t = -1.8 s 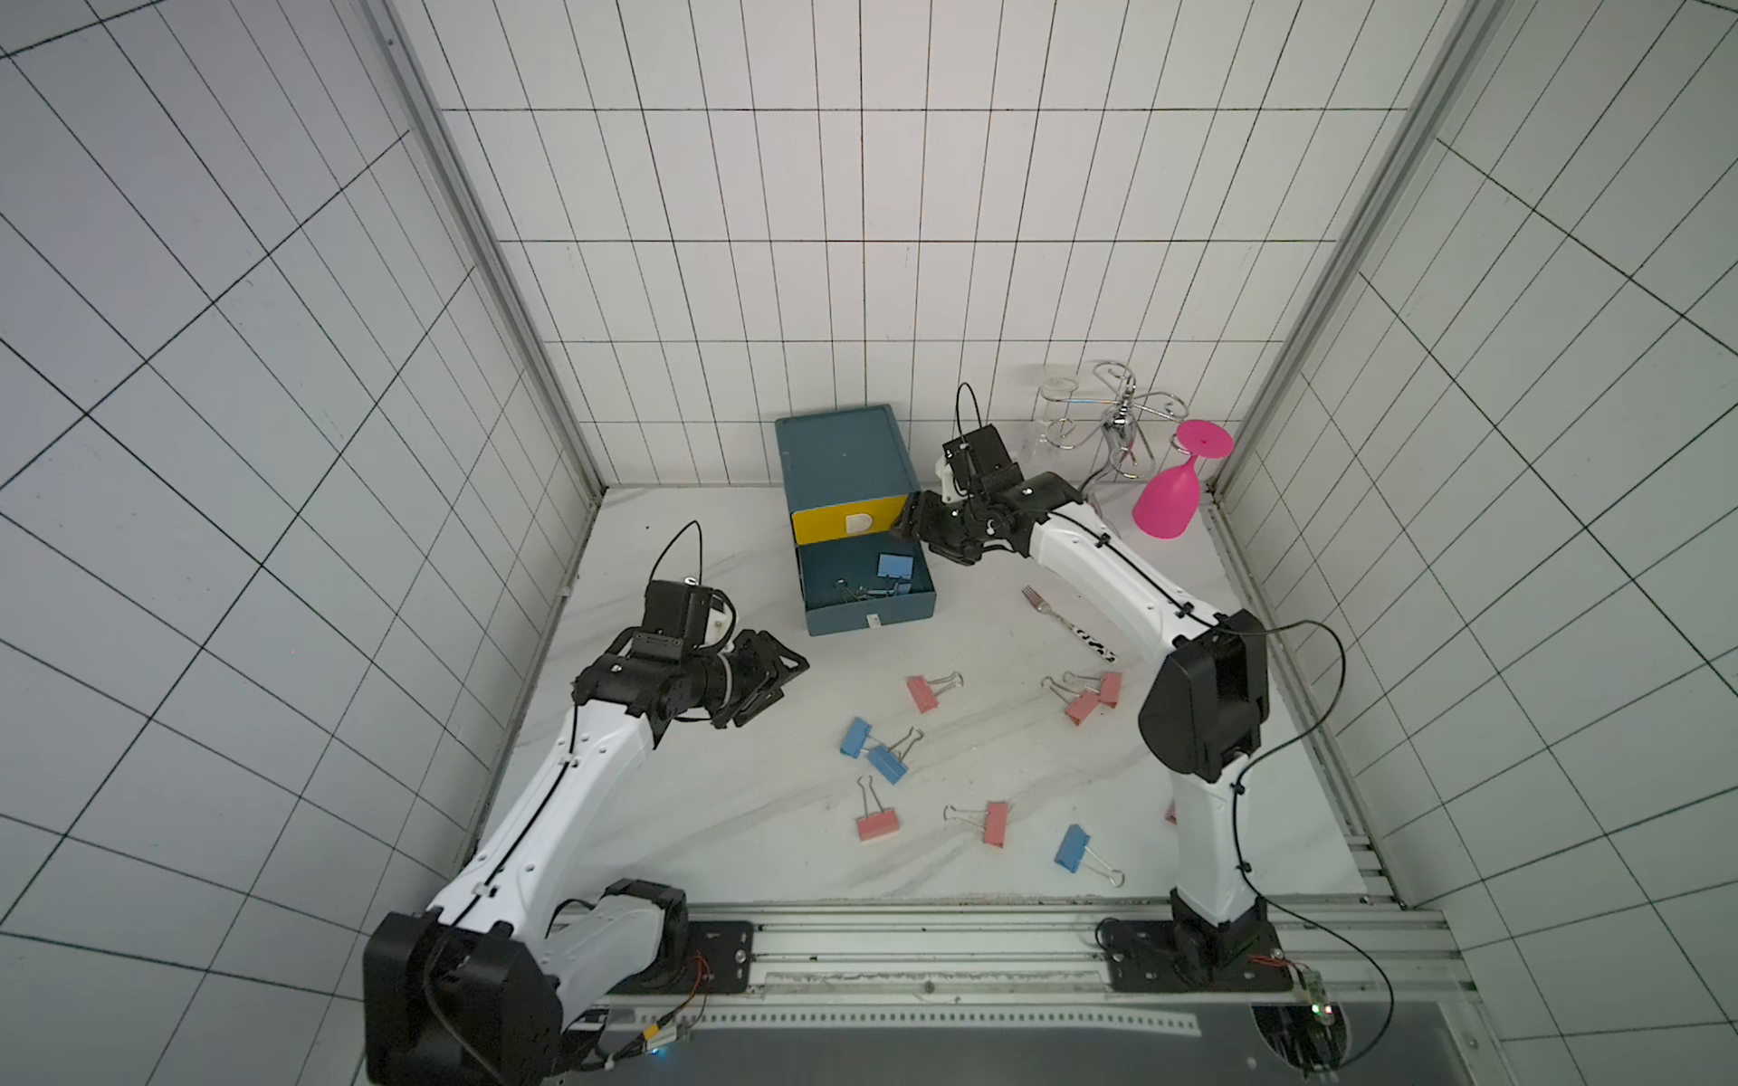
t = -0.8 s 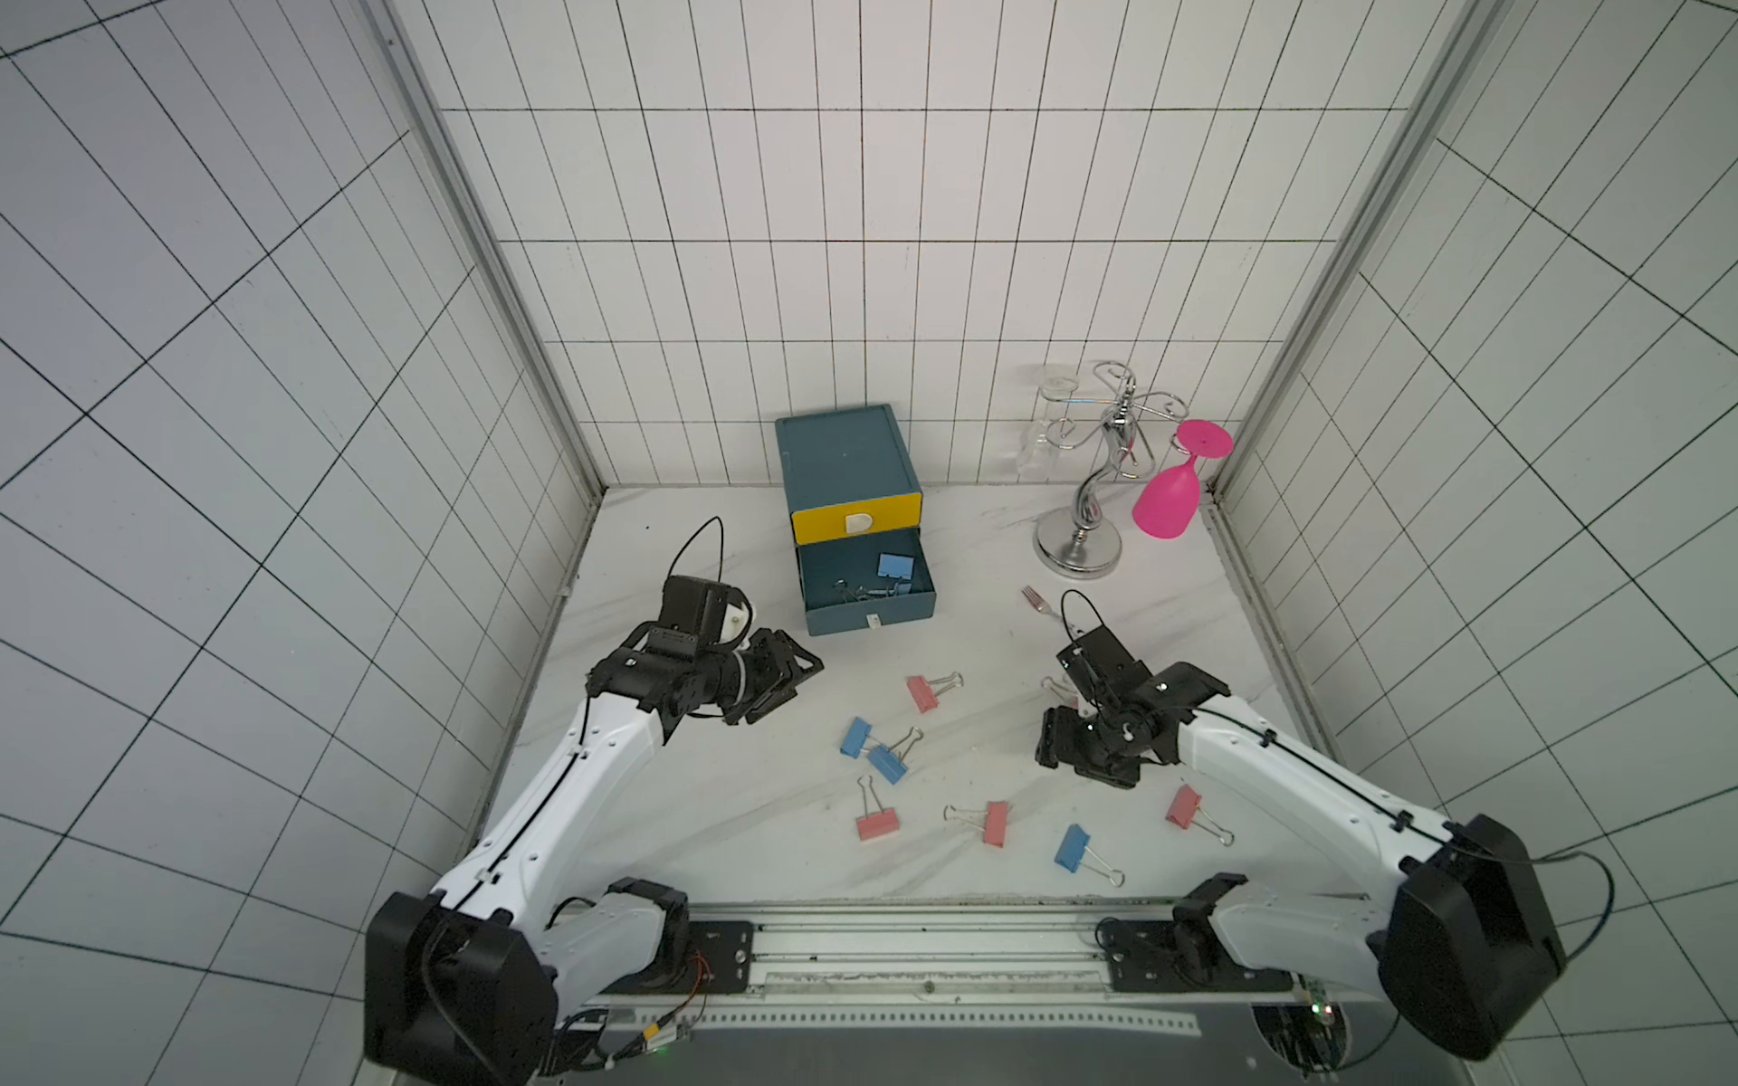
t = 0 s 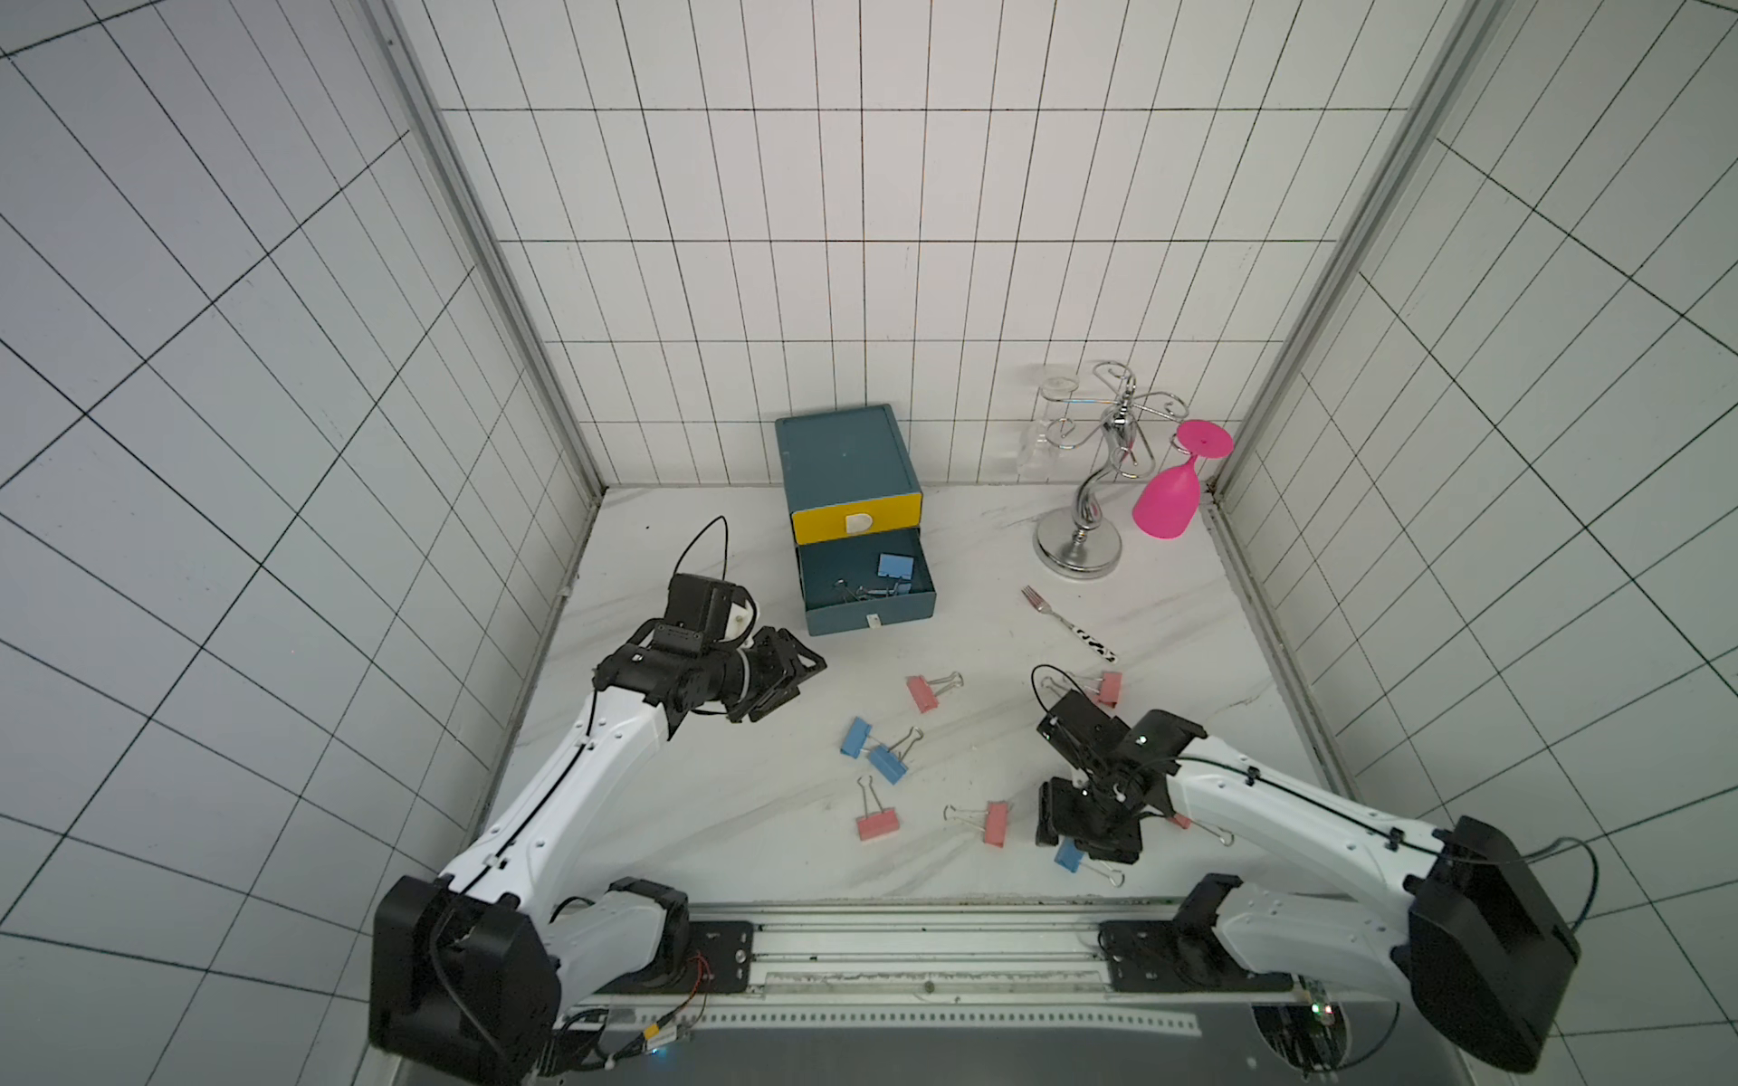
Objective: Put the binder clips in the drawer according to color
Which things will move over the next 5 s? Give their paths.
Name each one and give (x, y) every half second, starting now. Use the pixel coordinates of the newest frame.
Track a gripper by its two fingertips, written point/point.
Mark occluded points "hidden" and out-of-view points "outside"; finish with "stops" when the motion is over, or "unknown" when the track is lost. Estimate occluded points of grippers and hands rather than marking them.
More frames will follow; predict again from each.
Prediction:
blue binder clip: (1078, 855) (1065, 831) (1042, 782) (1018, 724) (1013, 714) (1012, 723) (1010, 734) (1007, 736) (1005, 738) (1005, 736) (985, 682)
robot's right gripper: (1038, 843)/(1087, 856) (1021, 846)/(1069, 857) (1004, 773)/(1047, 787) (974, 696)/(1011, 711) (992, 668)/(1031, 683) (995, 699)/(1034, 715) (984, 750)/(1026, 765) (986, 720)/(1032, 724) (980, 725)/(1032, 718) (980, 735)/(1022, 726) (972, 684)/(1004, 683)

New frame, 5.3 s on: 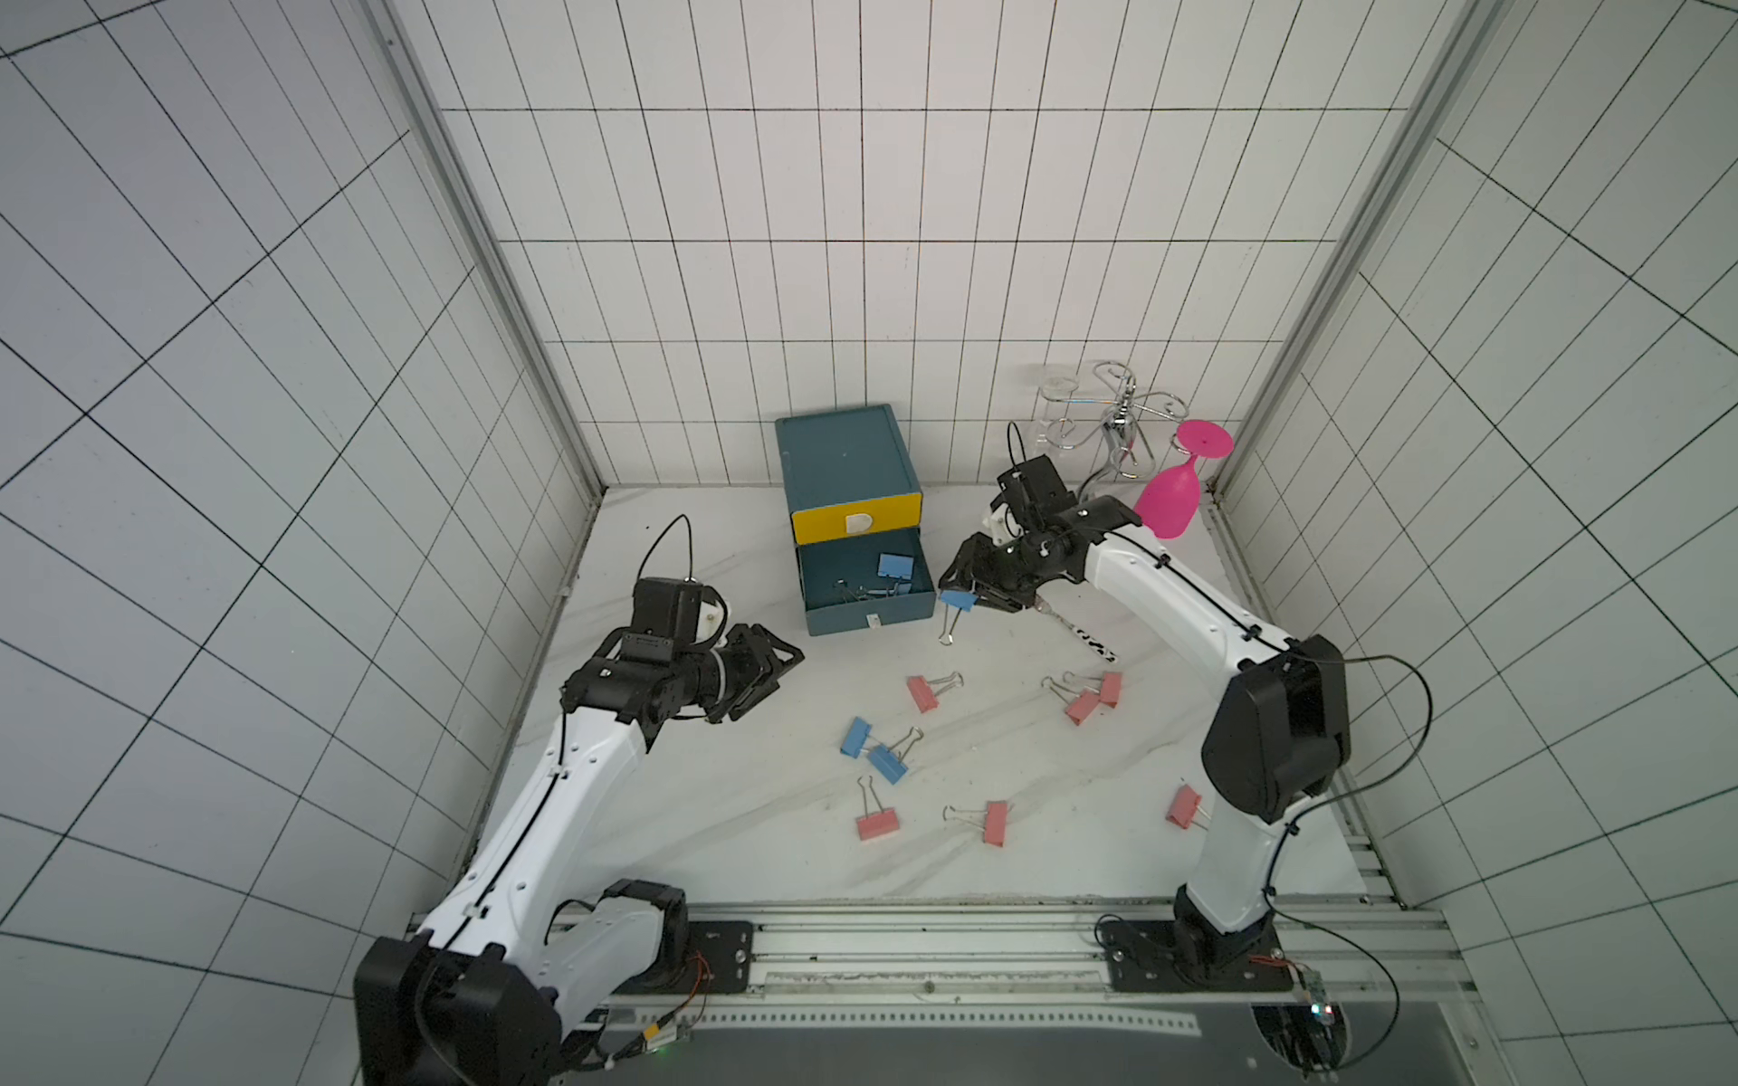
blue binder clip: (956, 605) (853, 557) stops
blue binder clip: (891, 760) (891, 760) (891, 760) (891, 760) (891, 760) (891, 760) (930, 757) (964, 753) stops
blue binder clip: (858, 738) (858, 738) (858, 738) (858, 738) (858, 738) (858, 738) (897, 734) (929, 730) stops
robot's left gripper: (778, 681)/(801, 656) (775, 682)/(799, 656) (775, 683)/(798, 656) (770, 694)/(794, 668) (753, 716)/(779, 692) stops
robot's right gripper: (940, 585)/(968, 599) (861, 505)/(884, 541) (880, 528)/(907, 554) (897, 654)/(934, 659) (883, 757)/(914, 745) (885, 772)/(909, 758) (910, 784)/(929, 772) (963, 766)/(995, 756) (940, 732)/(988, 732) (977, 707)/(1011, 713) (986, 727)/(1016, 731)

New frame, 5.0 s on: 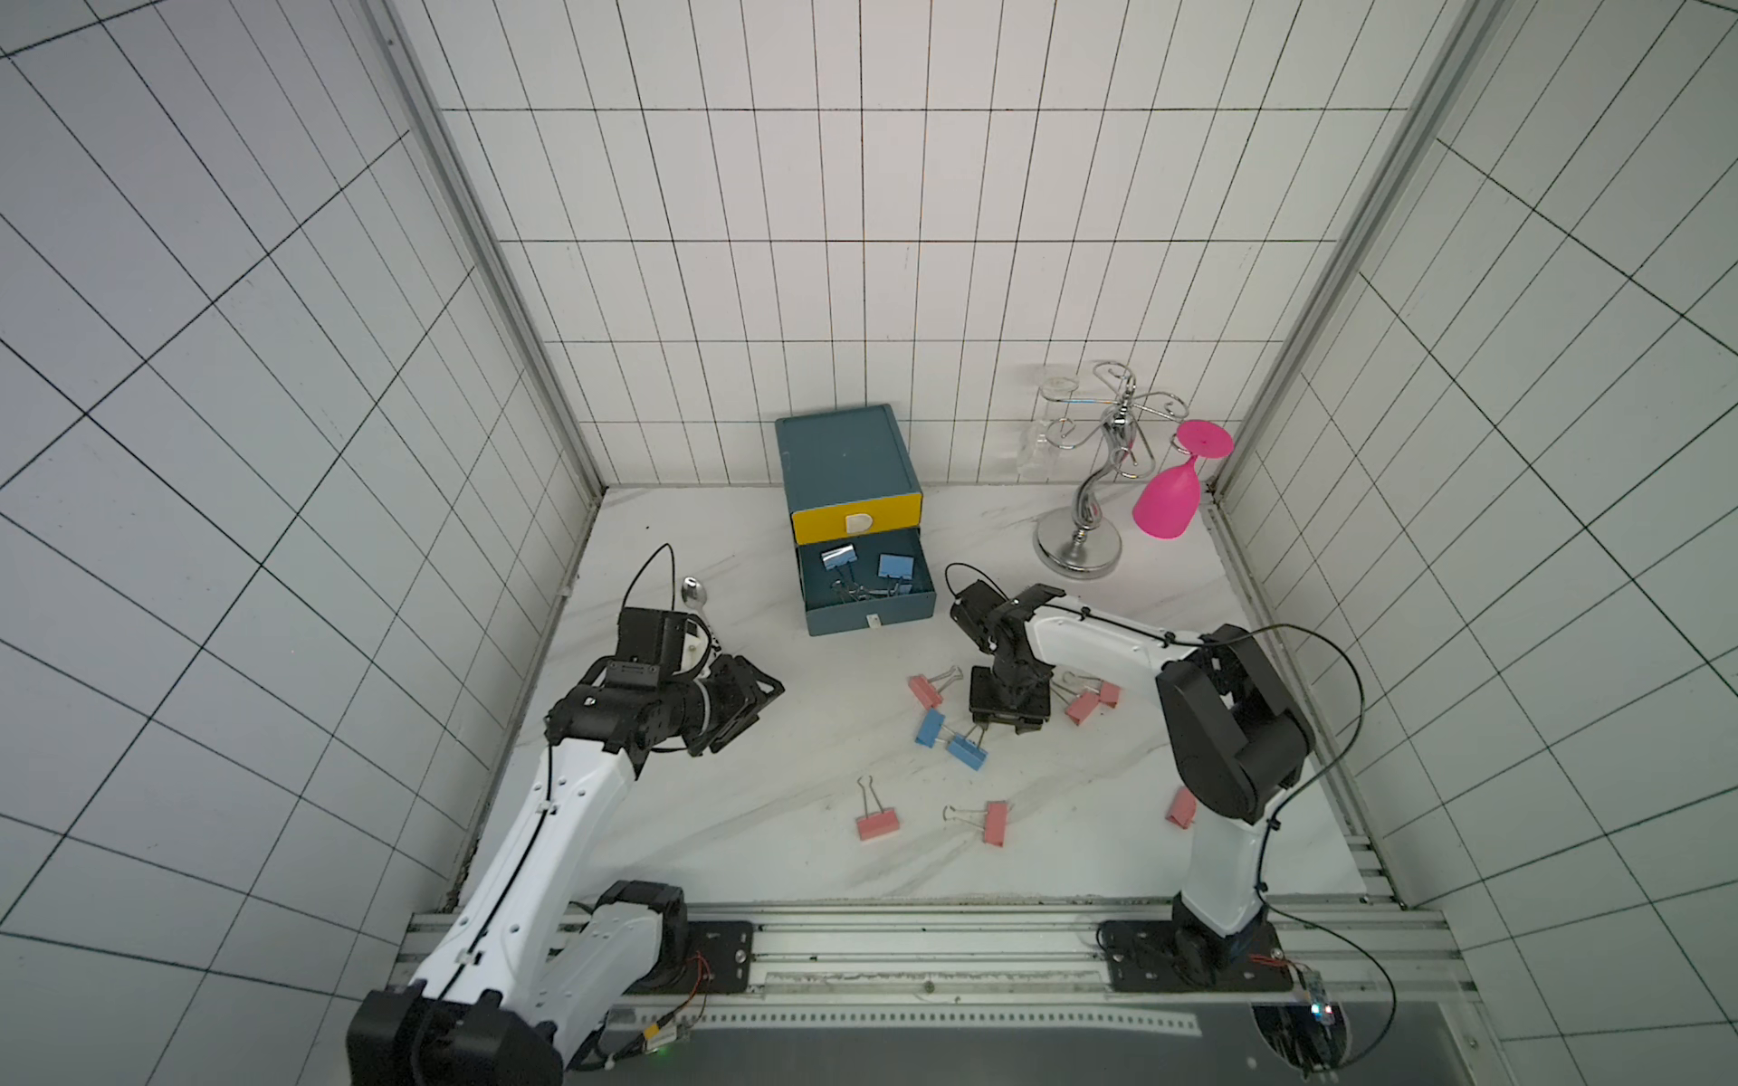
blue binder clip: (969, 747) (997, 751) (1024, 755) (1024, 755) (1024, 755) (1024, 755) (1025, 752) (1029, 747) (961, 603) (887, 584) (842, 573)
blue binder clip: (931, 730) (959, 740) (986, 749) stops
robot's left gripper: (757, 713)/(781, 688) (757, 714)/(781, 688) (760, 712)/(784, 686) (760, 712)/(784, 686) (761, 711)/(784, 686) (761, 711)/(785, 685) (761, 711)/(785, 685) (761, 693)/(784, 667) (799, 641)/(821, 615) (784, 645)/(806, 618) (774, 648)/(795, 620)
robot's right gripper: (986, 727)/(1016, 731) (984, 734)/(1013, 736) (1025, 732)/(1055, 731) (956, 719)/(983, 715) (984, 716)/(1031, 714) (1002, 764)/(1055, 761) (1004, 763)/(1046, 762) (1012, 749)/(1047, 748) (949, 606)/(981, 611) (865, 533)/(898, 552) (874, 539)/(911, 559)

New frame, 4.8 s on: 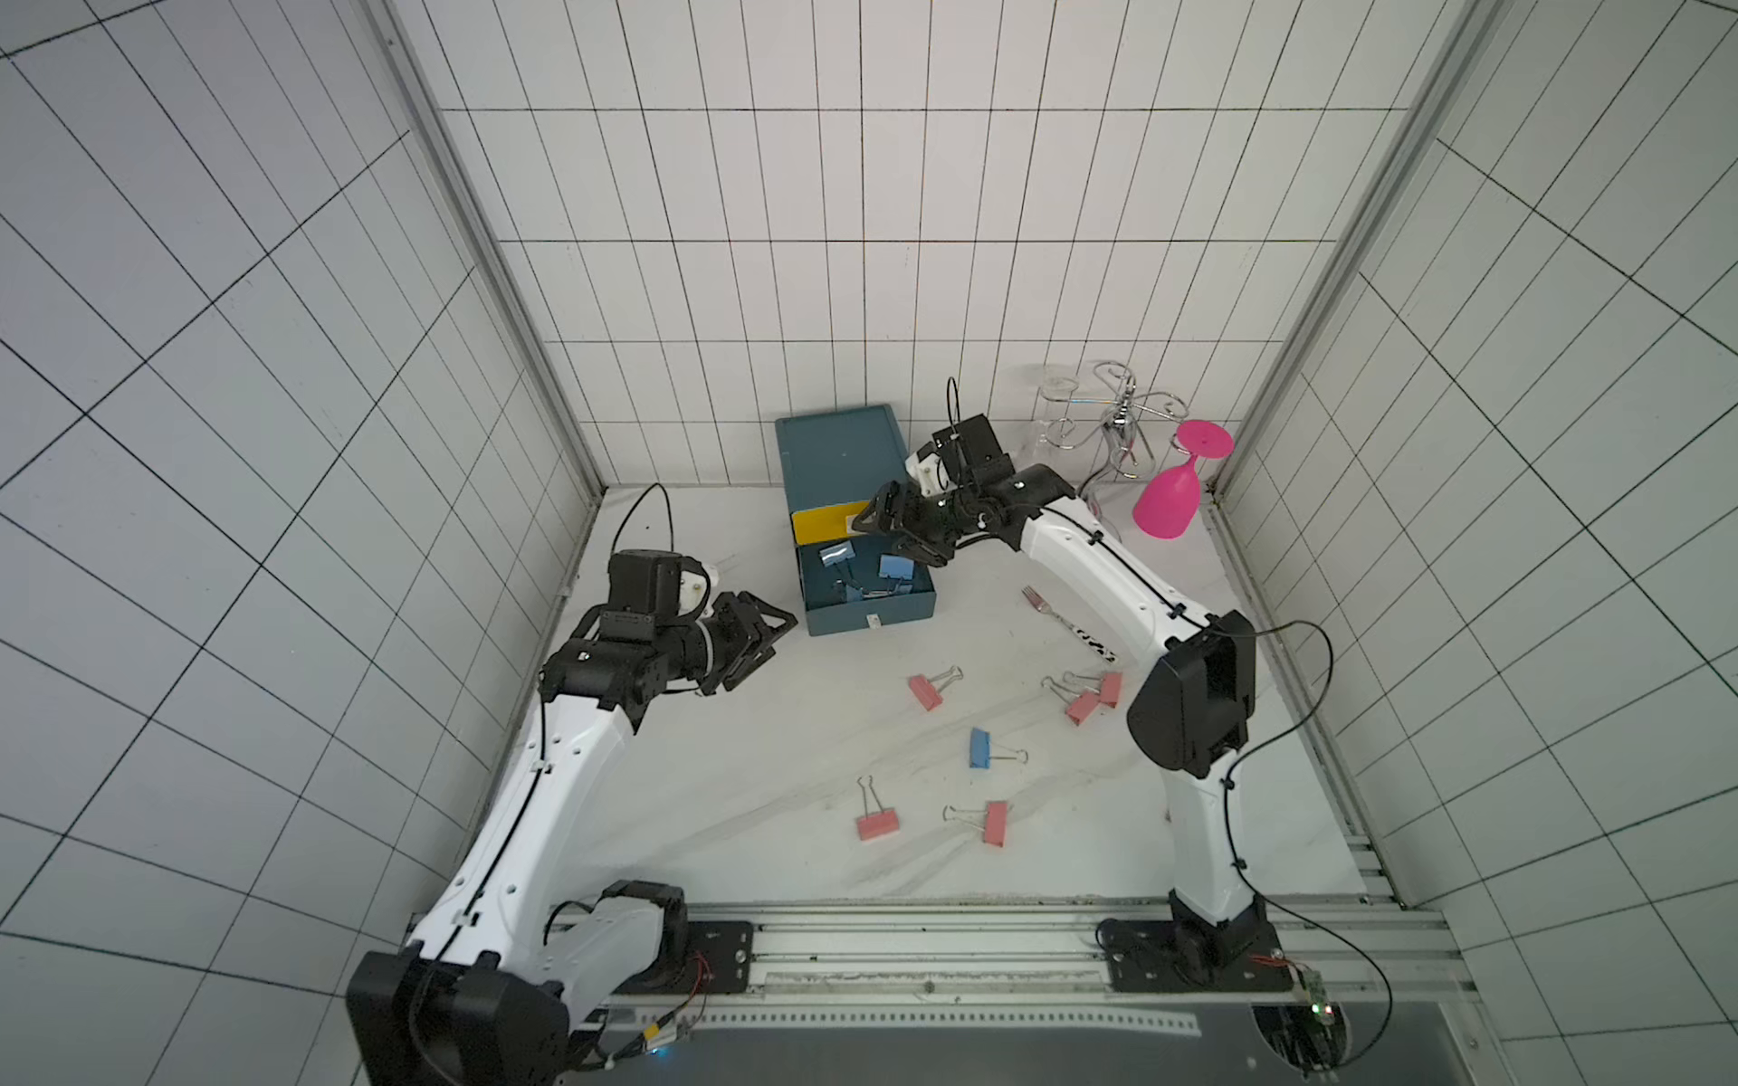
blue binder clip: (986, 749) (986, 749) (986, 749) (986, 749) (981, 756) (978, 764) (979, 764) (980, 763) (975, 741) (943, 665) (878, 579)
robot's right gripper: (856, 522)/(893, 546) (921, 591)/(963, 605) (965, 710)/(1013, 720) (964, 730)/(1010, 740) (959, 761)/(1005, 770) (966, 757)/(1018, 751) (956, 757)/(1007, 735) (952, 760)/(996, 738) (960, 759)/(990, 744) (933, 638)/(966, 633) (857, 518)/(888, 541)

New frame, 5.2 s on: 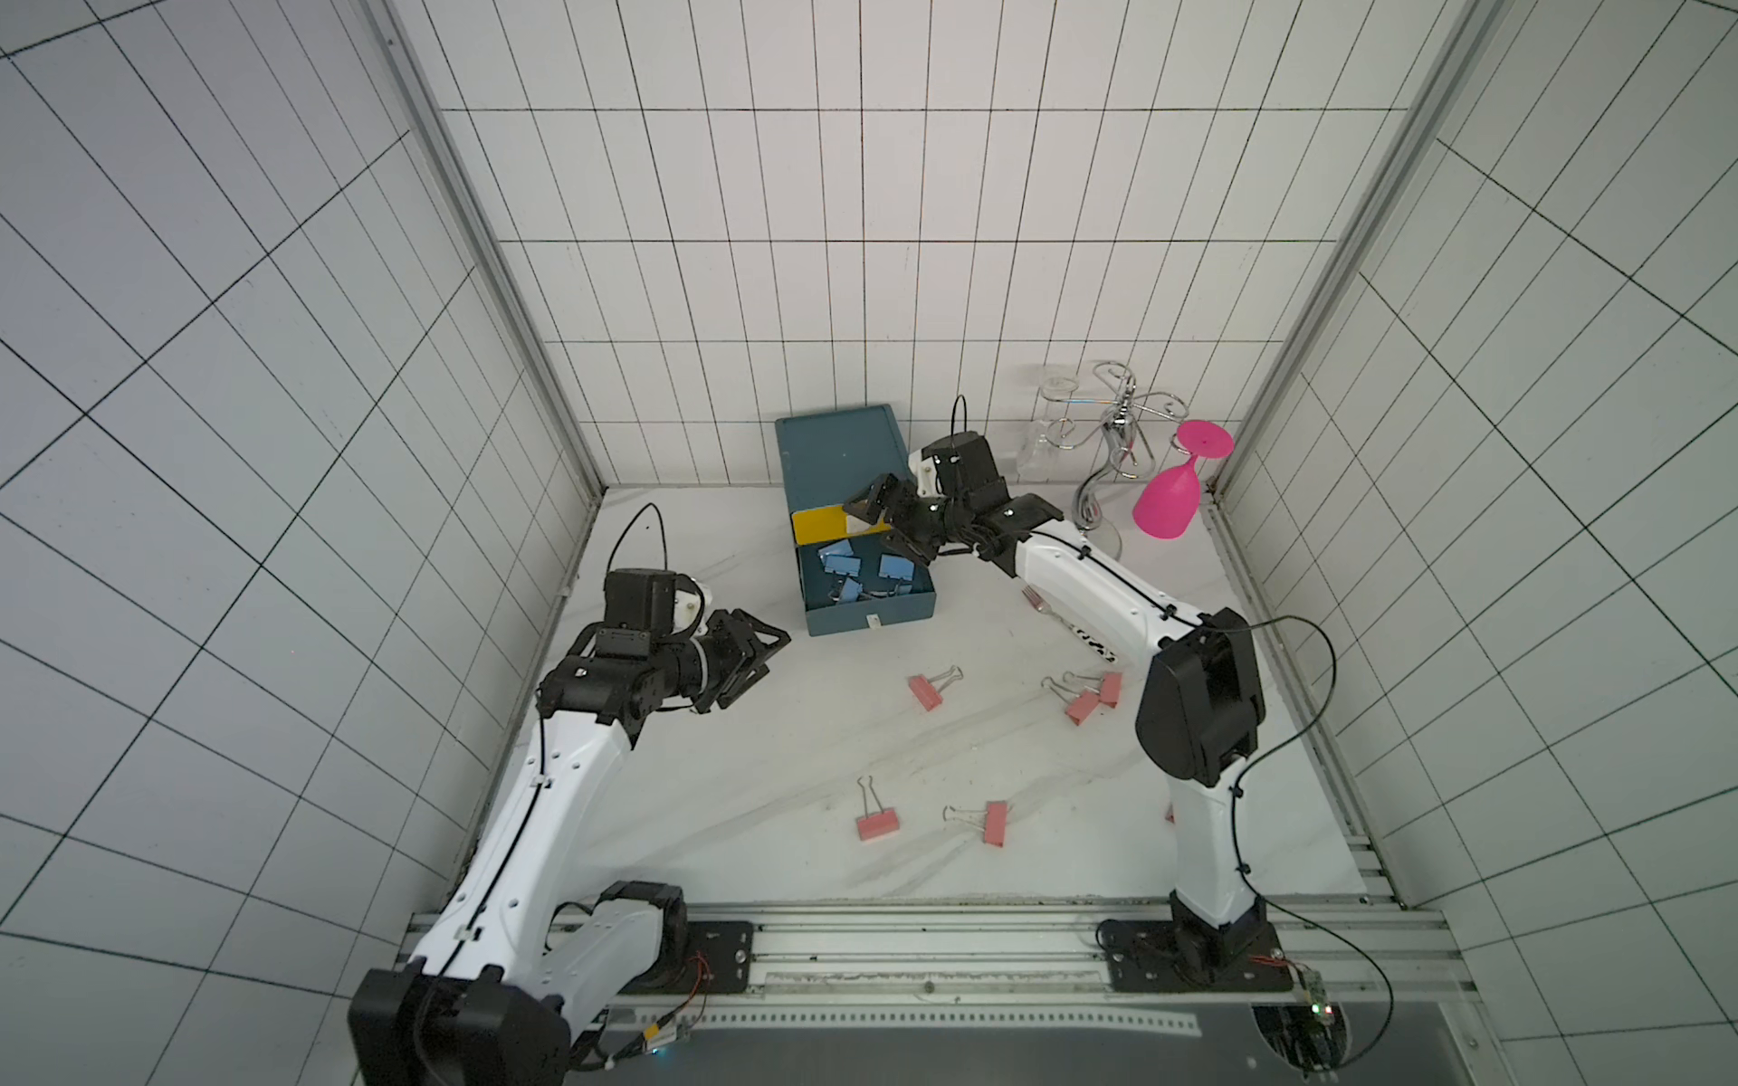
teal drawer: (864, 578) (864, 578) (864, 578) (864, 578) (864, 571) (861, 554) (855, 533) stops
robot's left gripper: (767, 666)/(788, 637) (769, 659)/(789, 631) (795, 646)/(795, 645) (803, 643)/(804, 643) (812, 621)/(812, 621) (818, 603)/(818, 603) (814, 578)/(814, 578) (812, 565)/(812, 565) (807, 583)/(807, 582) (792, 631)/(796, 616) (783, 663)/(788, 645)
robot's right gripper: (847, 503)/(882, 534) (915, 503)/(940, 521) (967, 593)/(968, 593) (945, 617)/(945, 618) (932, 599)/(933, 600) (923, 576)/(923, 577) (913, 554)/(914, 555) (909, 544)/(910, 544) (916, 570)/(917, 572) (873, 587)/(881, 602) (869, 586)/(875, 602)

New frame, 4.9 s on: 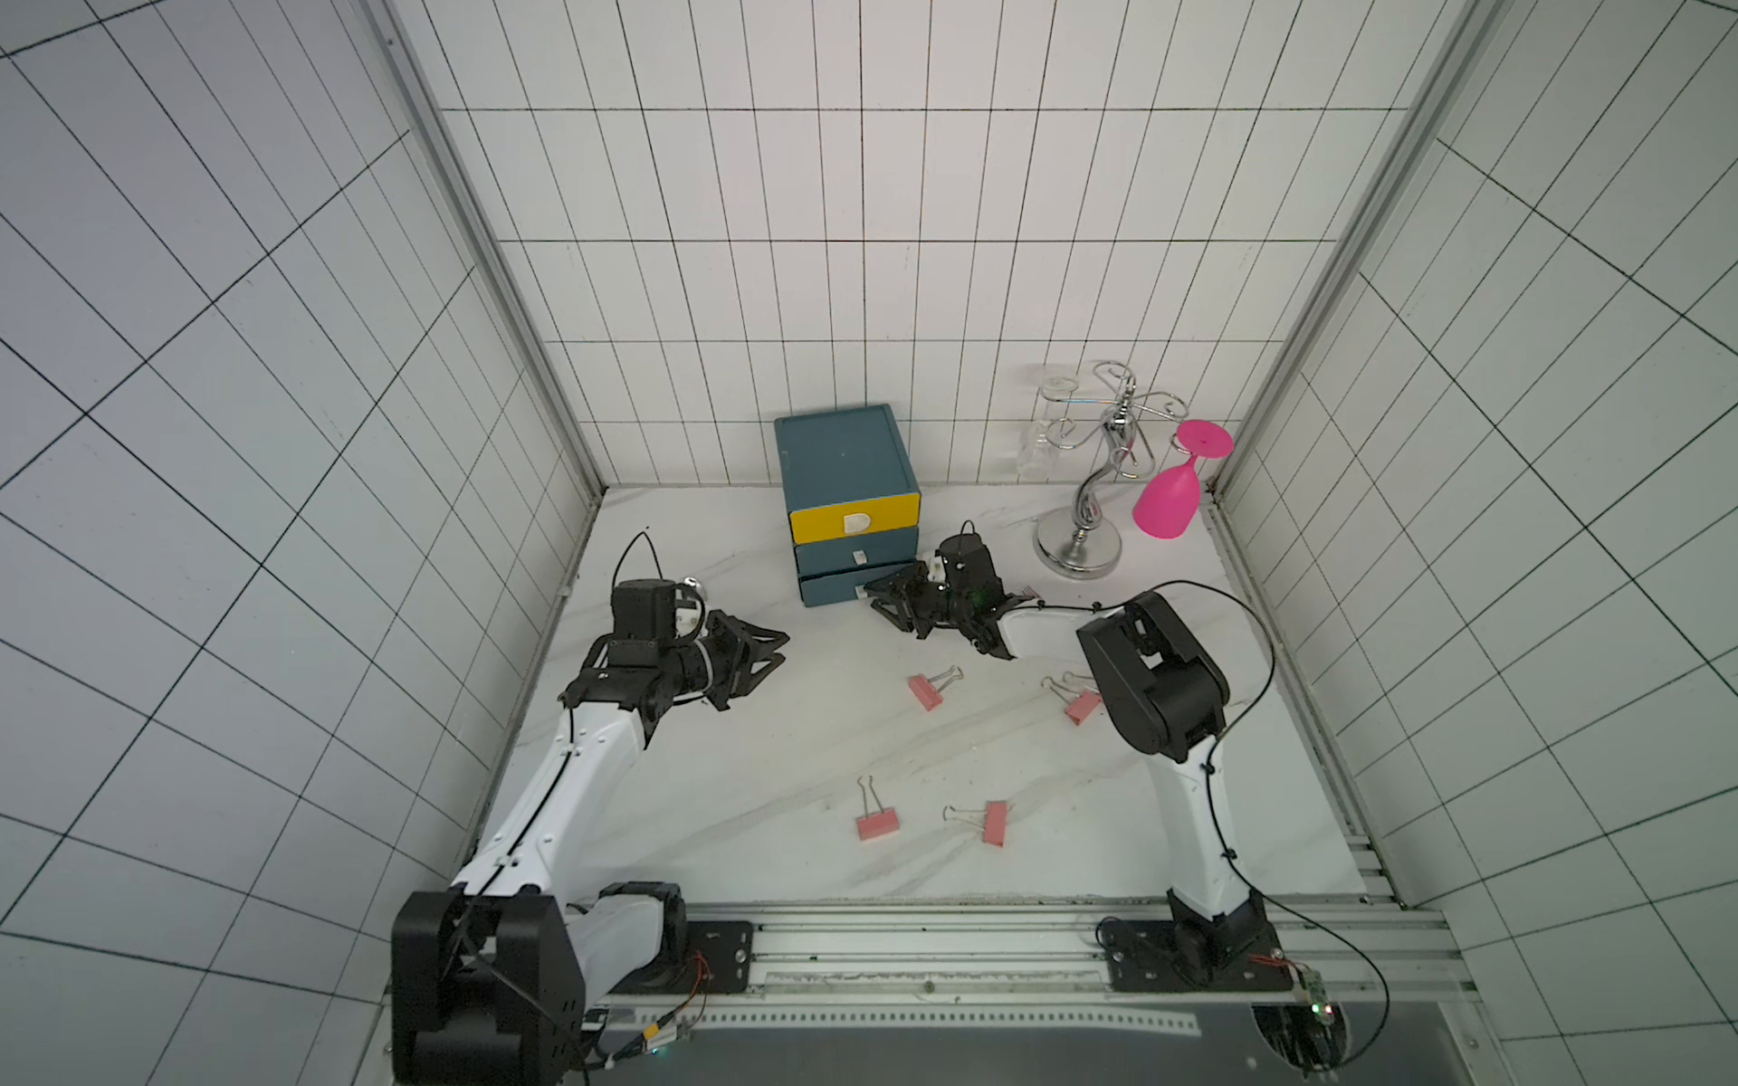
teal drawer: (855, 559) (855, 558) (855, 557) (855, 557) (856, 560) (858, 576) (864, 603) stops
robot's left gripper: (782, 654)/(787, 637) (783, 667)/(788, 649) (782, 667)/(788, 649) (782, 675)/(787, 658) (782, 675)/(787, 657) (780, 674)/(786, 656) (779, 675)/(784, 657) (778, 676)/(784, 657) (777, 663)/(785, 644) (805, 664)/(824, 645) (798, 691)/(825, 674)
robot's right gripper: (866, 585)/(872, 600) (871, 595)/(875, 611) (865, 593)/(868, 608) (859, 583)/(860, 597) (857, 584)/(858, 586) (865, 607)/(865, 609) (870, 635)/(870, 637) (872, 638)/(875, 663) (908, 637)/(917, 669) (950, 662)/(987, 675) (928, 712)/(973, 716)

